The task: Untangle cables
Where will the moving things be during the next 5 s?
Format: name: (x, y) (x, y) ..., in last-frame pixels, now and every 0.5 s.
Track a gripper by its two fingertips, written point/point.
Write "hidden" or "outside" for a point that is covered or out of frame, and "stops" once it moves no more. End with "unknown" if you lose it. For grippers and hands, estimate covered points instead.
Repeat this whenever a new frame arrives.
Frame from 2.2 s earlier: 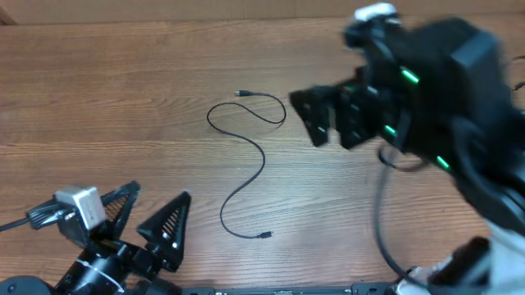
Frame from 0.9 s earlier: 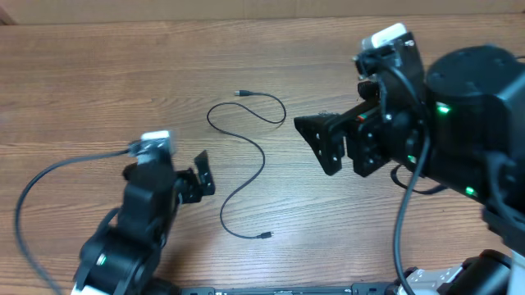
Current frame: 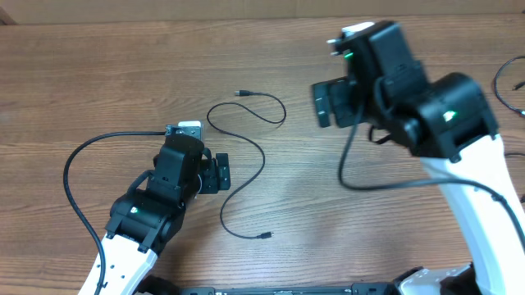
robot's left gripper: (182, 157)/(223, 157) (190, 149)/(232, 150) (193, 155)/(236, 156) (199, 159)/(240, 155) (207, 167)/(244, 152) (215, 172)/(247, 151) (219, 174)/(249, 152) stops
robot's right gripper: (324, 100)/(377, 88) (366, 139)/(417, 135) (336, 152)/(377, 144) (303, 135)/(335, 129) (279, 142)/(297, 123) (273, 127)/(292, 93) (272, 132)/(289, 101) (267, 130)/(283, 98) (253, 141)/(263, 116) (255, 125)/(255, 125) (254, 109)/(254, 109)

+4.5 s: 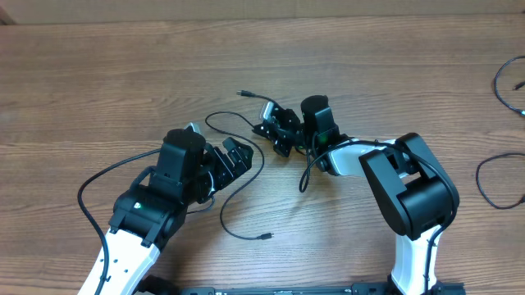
black USB cable: (248, 150) (246, 147) (243, 140) (250, 142) (259, 144) (265, 147) (260, 150) (262, 152) (269, 151) (265, 175) (255, 184)
robot's left gripper: (220, 172)/(250, 149) (220, 172)/(250, 149) (222, 177)/(252, 155) (217, 189)/(252, 172) (194, 174)/(233, 160) (224, 165)/(260, 162) (242, 164)/(275, 168) (260, 173)/(261, 173) (249, 173)/(249, 173) (251, 143)/(251, 143) (249, 133)/(249, 133)
robot's right gripper: (255, 127)/(255, 127) (254, 110)/(254, 110) (256, 86)/(256, 86) (281, 81)/(281, 81) (313, 96)/(313, 96) (309, 103)/(309, 103) (304, 109)/(304, 109) (302, 107)/(302, 107) (339, 91)/(339, 91) (335, 125)/(339, 124) (309, 158)/(323, 141)

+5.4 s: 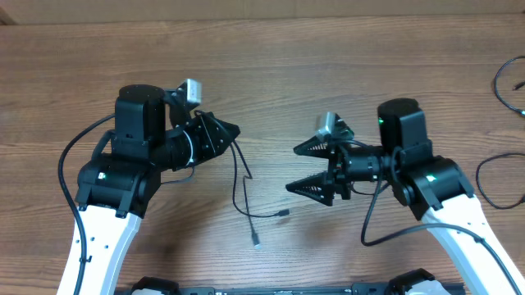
black USB cable: (245, 187) (254, 175) (258, 172) (271, 170) (272, 174) (271, 164) (281, 143) hidden hidden hidden hidden
robot's left gripper: (237, 129)/(237, 129) (240, 124)/(240, 124) (254, 121)/(254, 121) (264, 114)/(264, 114) (262, 117)/(263, 116) (258, 147)/(264, 143) (265, 165)/(272, 162) (242, 171)/(249, 172) (210, 182)/(220, 184) (211, 176)/(221, 177) (212, 172)/(222, 173)
robot's right gripper: (288, 186)/(294, 153) (275, 177)/(274, 139) (260, 200)/(252, 154) (255, 175)/(255, 172) (257, 167)/(257, 167) (259, 160)/(259, 160) (279, 138)/(279, 138) (321, 101)/(321, 101) (394, 59)/(394, 59) outside outside

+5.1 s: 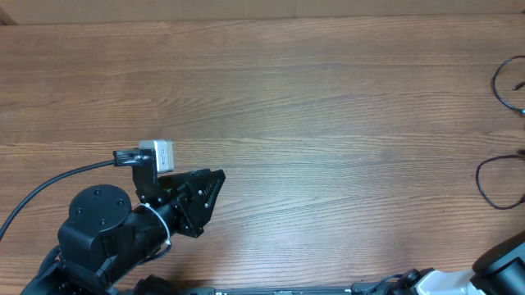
robot's left gripper: (212, 172)/(222, 173) (188, 140)/(218, 153) (98, 121)/(159, 120) (71, 113)/(142, 105) (88, 115)/(158, 114) (110, 116)/(177, 127) (127, 121)/(192, 139) (152, 134)/(200, 156) (143, 158)/(196, 180) (117, 196)/(174, 217) (90, 203)/(154, 209)
robot's right gripper: outside (500, 37)/outside (461, 53)/(515, 42) (451, 86)/(493, 94) (425, 80)/(479, 42) (385, 80)/(429, 49) (311, 112)/(353, 78) (328, 101)/(380, 75) (363, 142)/(418, 120) (379, 152)/(434, 141) (406, 136)/(459, 143)

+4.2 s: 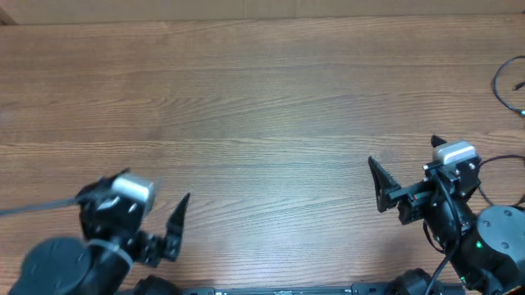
robot's left gripper: (133, 172)/(188, 195) (99, 202)/(161, 214) (90, 205)/(153, 211) (90, 209)/(154, 216) (91, 209)/(154, 216) (92, 220)/(154, 227) (81, 194)/(146, 195) (74, 163)/(136, 156) (99, 167)/(155, 170) (105, 165)/(157, 168) (71, 175)/(119, 170)
robot's right gripper: (373, 160)/(428, 141) (397, 140)/(452, 141) (406, 138)/(458, 146) (403, 150)/(456, 158) (402, 158)/(455, 166) (401, 166)/(454, 173) stops

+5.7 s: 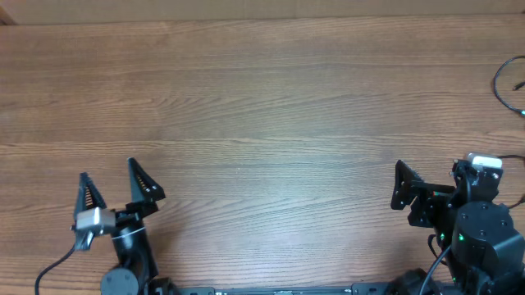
robot's left gripper: (85, 172)/(130, 158) (111, 177)/(152, 163) (121, 179)/(162, 167) stops

